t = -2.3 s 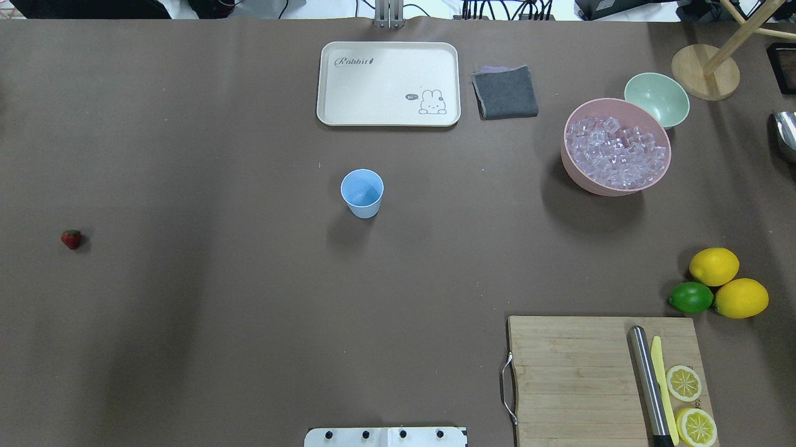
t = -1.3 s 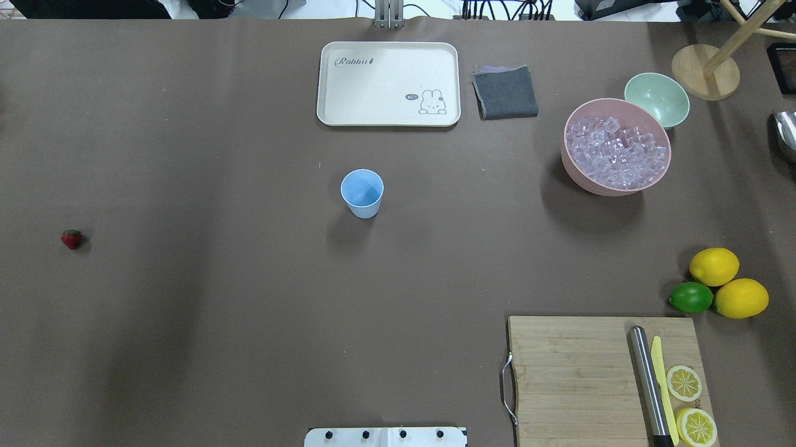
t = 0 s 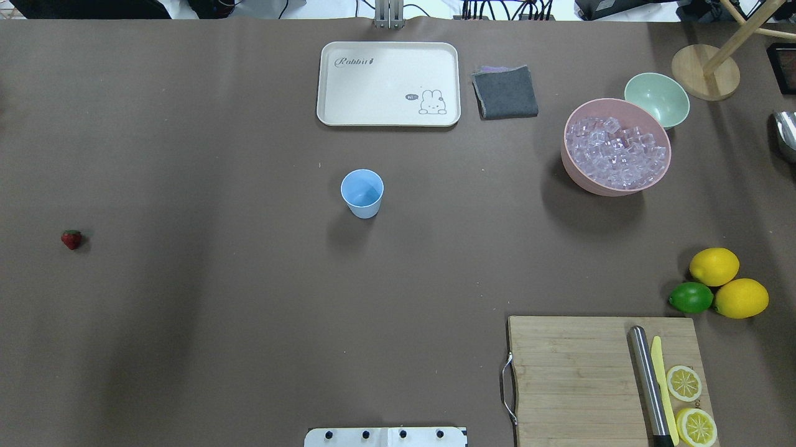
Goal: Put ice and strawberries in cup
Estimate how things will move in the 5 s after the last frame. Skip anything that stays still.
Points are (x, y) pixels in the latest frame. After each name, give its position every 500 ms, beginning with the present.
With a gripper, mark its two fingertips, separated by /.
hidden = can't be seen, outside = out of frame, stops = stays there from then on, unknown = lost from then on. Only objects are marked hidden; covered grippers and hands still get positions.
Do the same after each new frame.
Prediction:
robot gripper: outside outside outside outside outside outside outside (706, 123)/(762, 119) (660, 128)/(714, 124) (603, 135)/(653, 130) (593, 140)/(640, 132)

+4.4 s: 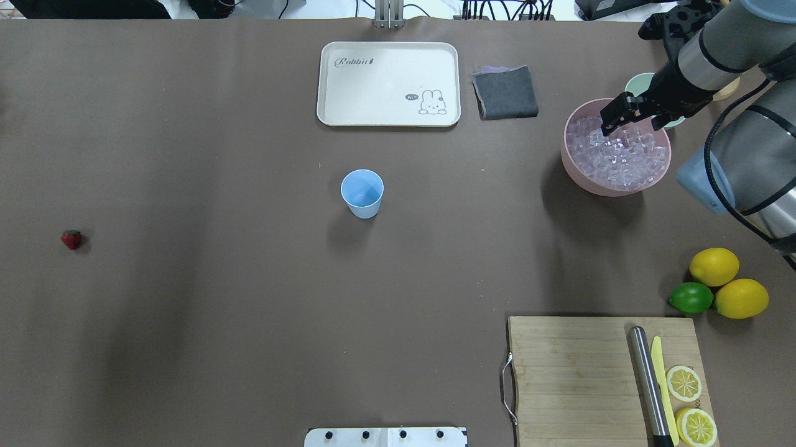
clear ice cube: (601, 144) (601, 144) (601, 144) (601, 144) (601, 144) (601, 144) (598, 131) (594, 109) (561, 107) (479, 136) (396, 166)
robot gripper: (606, 134)/(657, 129) (595, 138)/(643, 132) (585, 143)/(629, 134) (584, 146)/(628, 138) (582, 148)/(624, 140) (591, 145)/(612, 141) (591, 131)/(604, 128) (586, 110)/(600, 108) (553, 108)/(567, 106) (471, 137)/(485, 136) (389, 166)/(403, 167)

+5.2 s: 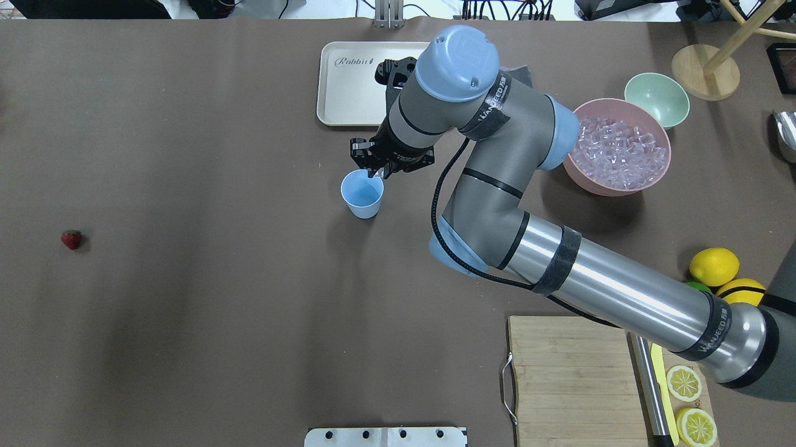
clear ice cube: (378, 176) (369, 184) (362, 200) stops
robot gripper: (371, 176)/(384, 178) (360, 182)/(378, 183) (344, 176)/(395, 181) (395, 116)/(447, 125) (523, 111)/(576, 109) (604, 116)/(659, 106) (607, 125)/(657, 113) (579, 143)/(624, 133) (579, 152)/(622, 143) (581, 163)/(619, 154) (586, 168)/(616, 162)

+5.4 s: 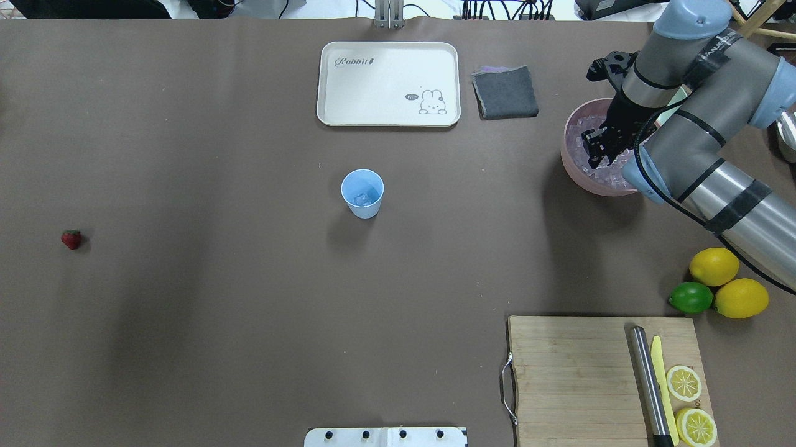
clear ice cube: (603, 164) (586, 139) (504, 125) (408, 153) (372, 176) (369, 189) (367, 197) stops
robot gripper: (595, 166)/(611, 163) (577, 142)/(593, 137) (495, 127)/(512, 126) (399, 154)/(416, 155) (358, 171)/(384, 173) (349, 174)/(388, 178) (373, 155)/(423, 161) (480, 119)/(531, 117) (567, 117)/(611, 102) (576, 131)/(615, 112) (578, 143)/(614, 124)

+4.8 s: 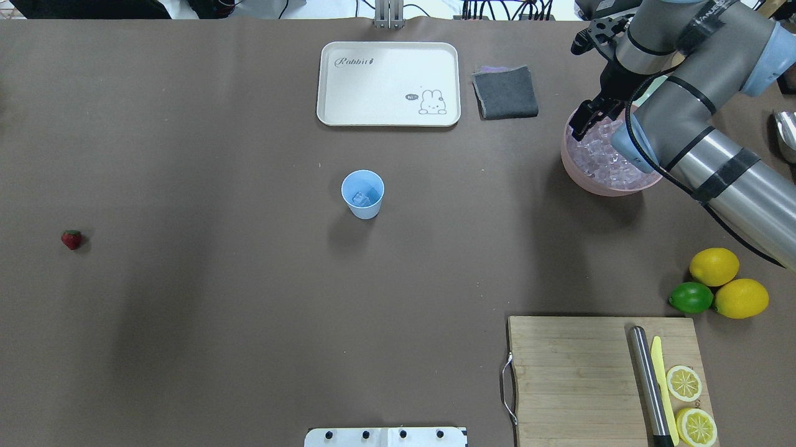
robot gripper: (577, 139)/(614, 120) (580, 148)/(614, 130) (584, 158)/(614, 139) (589, 162)/(613, 146) (595, 164)/(612, 153) (600, 157)/(612, 149) (597, 155)/(611, 146) (591, 153)/(617, 143) (586, 152)/(622, 140) stops

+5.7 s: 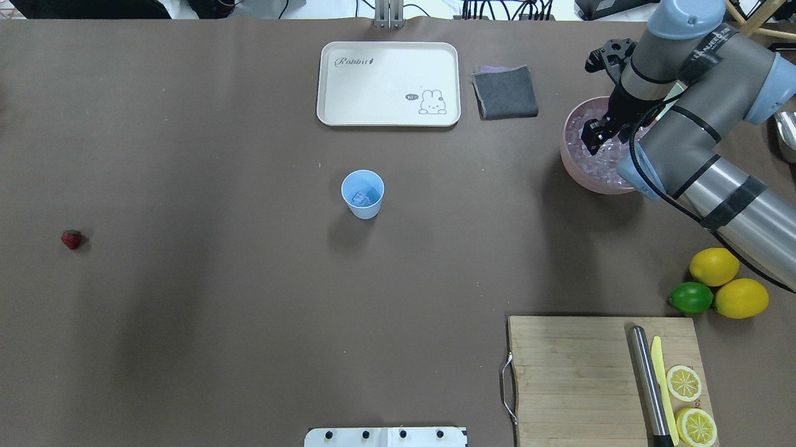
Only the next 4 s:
clear ice cube: (608, 149) (610, 144) (613, 138) (563, 146) (495, 159) (435, 170) (408, 179) (381, 187) (368, 199)
robot gripper: (593, 153)/(622, 140) (599, 147)/(621, 137) (604, 141)/(621, 134) (555, 148)/(571, 143) (487, 161)/(503, 157) (426, 173)/(443, 171) (400, 181)/(416, 180) (373, 190)/(389, 189) (349, 188)/(388, 189)

